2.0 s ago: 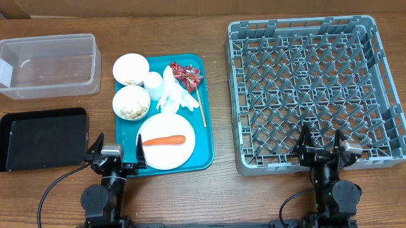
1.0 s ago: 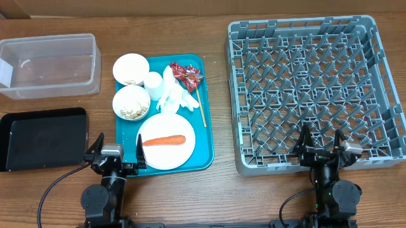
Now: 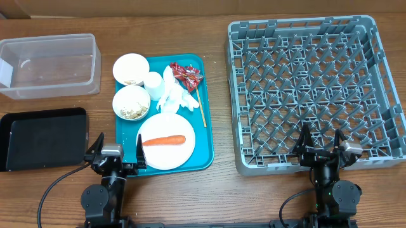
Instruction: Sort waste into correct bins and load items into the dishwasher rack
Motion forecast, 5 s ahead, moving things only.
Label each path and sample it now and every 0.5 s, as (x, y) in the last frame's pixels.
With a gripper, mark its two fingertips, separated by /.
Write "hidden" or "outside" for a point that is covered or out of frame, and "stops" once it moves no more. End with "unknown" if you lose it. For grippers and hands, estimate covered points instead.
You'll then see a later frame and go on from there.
white bowl: (131, 103) (131, 103) (131, 103) (131, 103) (131, 103) (131, 103) (131, 103) (131, 103) (128, 105) (125, 108) (120, 97)
robot's left gripper: (104, 134)/(139, 135) (104, 133)/(139, 134) (123, 126)/(157, 138) (107, 115)/(144, 120) (109, 107)/(143, 104) (117, 112)/(148, 106) (126, 108)/(156, 108) (130, 109)/(152, 109) (137, 110)/(146, 110) (141, 110)/(141, 110) (136, 97)/(137, 97)

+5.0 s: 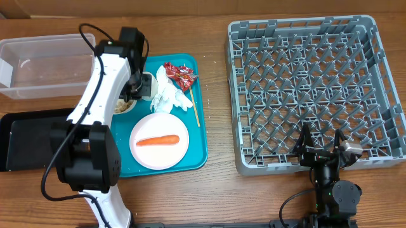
white bowl: (120, 97) (83, 99) (59, 118) (40, 131) (41, 123) (40, 117) (39, 113) (37, 117) (32, 116) (34, 116) (50, 122)
robot's left gripper: (136, 97)/(137, 97) (99, 89)/(99, 88) (54, 100)/(54, 99) (38, 118)/(38, 118) (39, 114)/(39, 114) (38, 111)/(38, 111) (36, 108)/(36, 108) (33, 112)/(33, 112) (25, 111)/(25, 111) (27, 112)/(27, 112) (33, 116)/(33, 116)

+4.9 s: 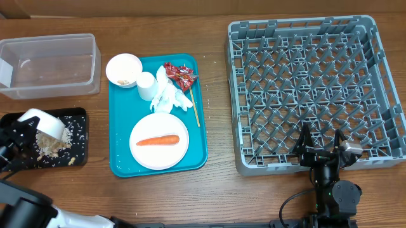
white bowl: (43, 124) (76, 114) (104, 107) (114, 109) (123, 109) (124, 108) stops
robot's left gripper: (38, 118)/(37, 118) (77, 99)/(77, 99) (124, 97)/(124, 97) (132, 100)/(132, 100) (138, 103)/(142, 101) (133, 92)/(144, 89) (113, 50)/(142, 37) (117, 52)/(138, 31) (123, 63)/(141, 43) (130, 69)/(143, 52) (130, 66)/(141, 52)

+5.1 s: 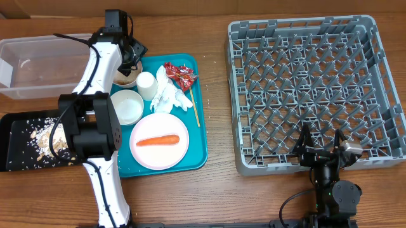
pale pink bowl: (124, 70) (124, 70) (124, 72) (124, 71) (123, 68) (122, 64) (113, 60) (93, 62) (74, 69) (56, 98) (45, 122)
robot's left gripper: (130, 67)/(140, 52) (130, 70)/(141, 56) (132, 70)/(139, 61) (133, 64)/(138, 58) (135, 62)/(136, 62) (133, 54)/(133, 54) (130, 36)/(130, 36) (117, 42)/(117, 42) (79, 41)/(79, 41) (50, 82)/(50, 81) (47, 102)/(47, 102)

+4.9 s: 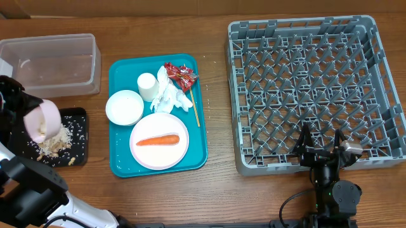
pale pink bowl: (43, 121) (54, 124) (60, 118) (60, 115) (57, 114) (54, 113) (52, 114) (58, 86) (75, 63) (108, 45) hidden
robot's left gripper: (42, 101)/(42, 101) (51, 114)/(51, 114) (50, 110)/(50, 109) (51, 109)/(51, 108) (38, 110)/(38, 110) (33, 108)/(33, 107) (36, 108)/(36, 108) (38, 99)/(38, 99) (98, 40)/(98, 40) (126, 39)/(126, 39) (140, 50)/(140, 50)

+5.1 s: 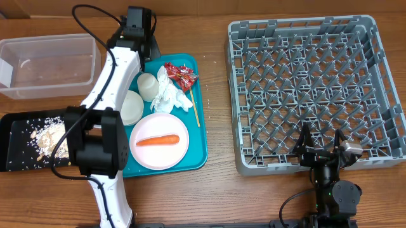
robot's left gripper: (142, 52)/(142, 52) (141, 60)/(142, 59) (133, 68)/(145, 65) (111, 50)/(144, 40) (87, 90)/(121, 73) (134, 93)/(170, 92) (144, 91)/(176, 102) (166, 106)/(182, 130) (157, 118)/(170, 143) (160, 122)/(171, 147) (163, 125)/(174, 150)

